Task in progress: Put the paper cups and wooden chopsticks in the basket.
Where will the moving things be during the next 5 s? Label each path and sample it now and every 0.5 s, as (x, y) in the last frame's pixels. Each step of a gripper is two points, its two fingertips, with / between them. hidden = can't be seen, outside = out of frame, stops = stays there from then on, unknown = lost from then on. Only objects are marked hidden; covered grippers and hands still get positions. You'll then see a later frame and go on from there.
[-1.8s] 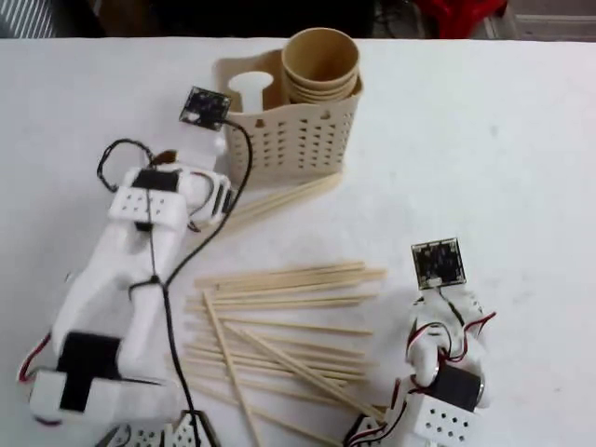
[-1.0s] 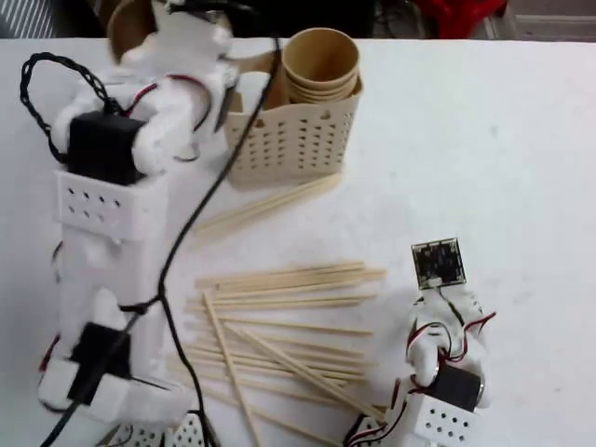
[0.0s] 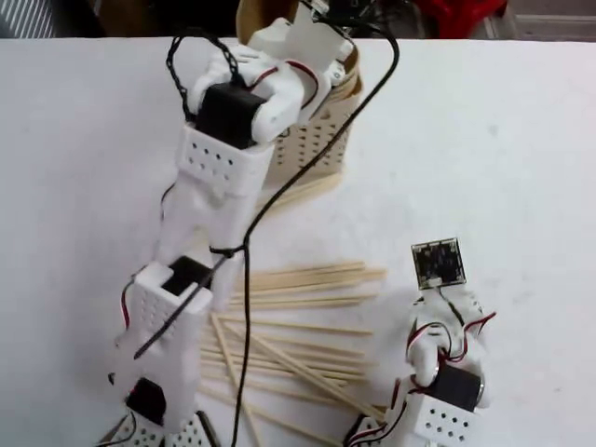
brown paper cup: (277, 26) (292, 39) (312, 58) (317, 62) (319, 67) stops
left gripper: (297, 41)/(308, 47) (309, 51)/(323, 59) (304, 43)/(344, 59) (304, 39)/(349, 57) (289, 44)/(329, 64) (256, 43)/(293, 59) (223, 42)/(258, 54) (212, 104)/(245, 122) (200, 167)/(232, 190) (190, 213)/(223, 240) (189, 213)/(223, 240)

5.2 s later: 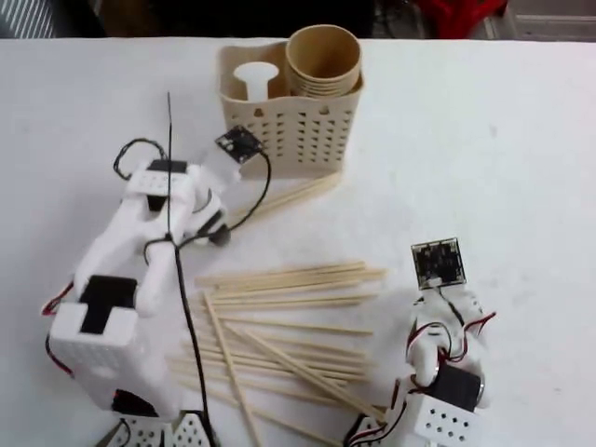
wooden chopstick: (264, 201) (264, 201) (264, 201) (266, 206) (266, 206) (266, 206) (276, 220) (282, 231) stops
wooden chopstick: (265, 206) (265, 206) (265, 206) (271, 210) (271, 210) (271, 210) (277, 223) (284, 237) (284, 237) (286, 239) (287, 242)
wooden chopstick: (263, 212) (263, 212) (263, 212) (271, 248) (274, 254) (274, 254) (274, 254) (280, 262) stops
left gripper: (188, 214)/(222, 241) (155, 218)/(187, 237) (183, 214)/(216, 223) (200, 254)/(226, 266) (182, 213)/(213, 222) (181, 216)/(210, 218) (207, 240)/(229, 248) (216, 265)/(235, 277) (229, 234)/(253, 246) (249, 227)/(272, 238) (272, 226)/(293, 236)

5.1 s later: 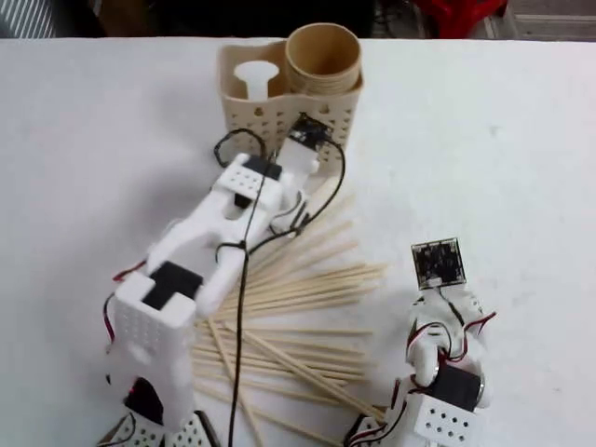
brown paper cup: (322, 65) (322, 67) (322, 67) (322, 67) (322, 67) (322, 72) (319, 96) (316, 121) (303, 136) (278, 129) (271, 129)
beige perforated basket: (291, 111) (291, 112) (291, 112) (291, 112) (291, 112) (289, 115) (281, 129) (271, 146) (257, 165) (243, 167) (237, 167)
stack of brown paper cups: (321, 75) (321, 76) (321, 76) (321, 76) (321, 76) (321, 81) (317, 104) (313, 129) (300, 143) (277, 138) (270, 137)
wooden chopstick: (284, 231) (296, 253) (308, 281) stops
wooden chopstick: (288, 243) (303, 268) (319, 301) stops
wooden chopstick: (280, 260) (303, 275) (312, 306) stops
pile of wooden chopsticks: (280, 337) (281, 342) (282, 355) stops
left gripper: (277, 225)/(297, 236) (309, 258)/(325, 272) (319, 289)/(333, 304) (268, 193)/(297, 210) (229, 126)/(264, 138) (204, 91)/(239, 94) (209, 104)/(230, 106) (209, 119)/(221, 121) (193, 133)/(208, 135) (162, 123)/(190, 125) (118, 109)/(166, 115)

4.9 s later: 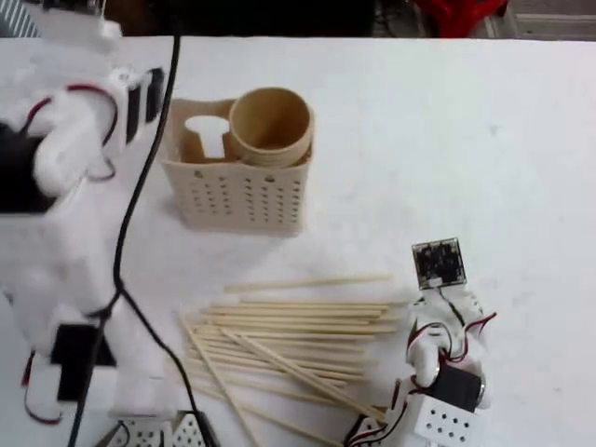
wooden chopstick: (308, 282) (308, 282) (308, 282) (308, 282) (308, 282) (309, 280) (309, 280) (299, 273) (285, 258) (289, 219) (290, 139)
wooden chopstick: (322, 302) (322, 302) (322, 302) (322, 301) (319, 297) (314, 289) stops
wooden chopstick: (312, 306) (312, 306) (312, 306) (313, 306) (316, 302) (319, 298) stops
left gripper: (104, 84)/(155, 84) (172, 209)/(210, 238) (247, 300)/(254, 331) (273, 313)/(275, 342) (273, 299)/(275, 326) (262, 288)/(265, 314) (266, 277)/(271, 298) (289, 259)/(293, 280) (297, 252)/(300, 267) (293, 219)/(296, 227) (275, 155)/(281, 162)

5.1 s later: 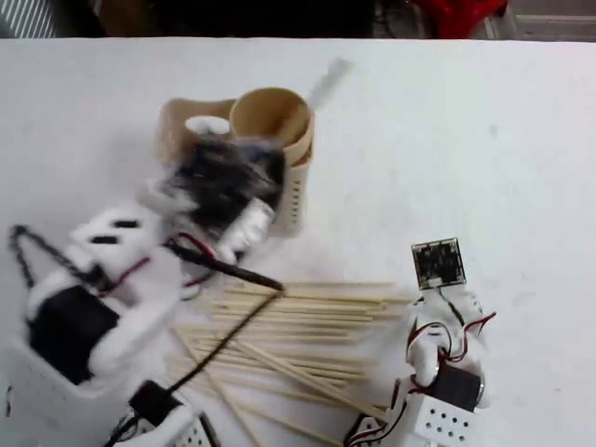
wooden chopstick: (291, 123) (183, 53) (167, 104) (173, 110) (180, 115) (185, 119) stops
wooden chopstick: (314, 284) (314, 284) (314, 284) (314, 284) (314, 284) (314, 284) (315, 280) (322, 272) (314, 258) (300, 238) (240, 152)
wooden chopstick: (319, 294) (319, 294) (319, 294) (319, 294) (319, 294) (319, 294) (323, 292) (327, 276) (321, 272) (314, 271) (314, 271)
left gripper: (271, 142)/(278, 149) (180, 63)/(189, 64) (160, 93)/(179, 94) (197, 150)/(213, 160) (235, 208)/(248, 226) (272, 258)/(282, 283) (311, 279)/(314, 299) (322, 271)/(324, 283) (317, 256)/(320, 264) (306, 234)/(309, 242) (243, 155)/(249, 160)

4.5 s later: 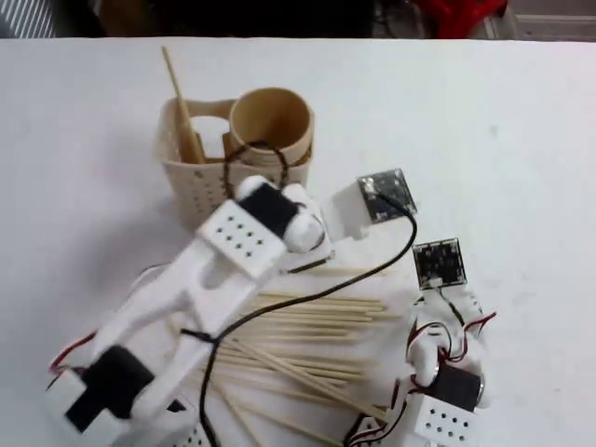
wooden chopstick: (300, 238) (240, 152) (180, 66) (158, 77) (192, 119) (232, 130) stops
wooden chopstick: (314, 271) (314, 271) (314, 271) (314, 271) (314, 271) (314, 271) (314, 271) (314, 271) (314, 273) (315, 273) (309, 235)
left gripper: (306, 234)/(309, 242) (243, 155)/(249, 160) (179, 77)/(189, 78) (152, 77)/(163, 77) (161, 87)/(179, 88) (199, 117)/(220, 125) (247, 169)/(260, 182) (295, 221)/(301, 239) (320, 256)/(324, 275) (326, 267)/(328, 280) (316, 230)/(319, 238)

